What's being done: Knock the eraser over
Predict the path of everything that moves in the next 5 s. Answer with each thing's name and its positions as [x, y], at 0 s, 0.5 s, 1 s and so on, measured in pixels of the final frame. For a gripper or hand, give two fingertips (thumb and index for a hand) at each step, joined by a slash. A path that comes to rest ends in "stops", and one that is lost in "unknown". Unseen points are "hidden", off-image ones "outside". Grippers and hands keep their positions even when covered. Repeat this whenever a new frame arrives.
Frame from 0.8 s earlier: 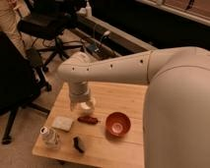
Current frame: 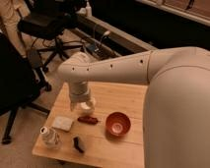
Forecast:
human hand: outside outside outside outside outside [21, 35]/[19, 40] [27, 50]/[40, 51] [33, 56]/[43, 54] [33, 53]/[39, 49] [30, 56]/[37, 56] outside
robot's right gripper: [73, 110]/[94, 108] [73, 110]/[94, 108] [73, 110]/[94, 108] [73, 110]/[94, 108] [70, 110]/[91, 108] [65, 121]/[88, 117] [65, 135]/[89, 128] [68, 144]/[91, 134] [64, 149]/[87, 138] [65, 144]/[87, 137] [67, 145]/[89, 137]

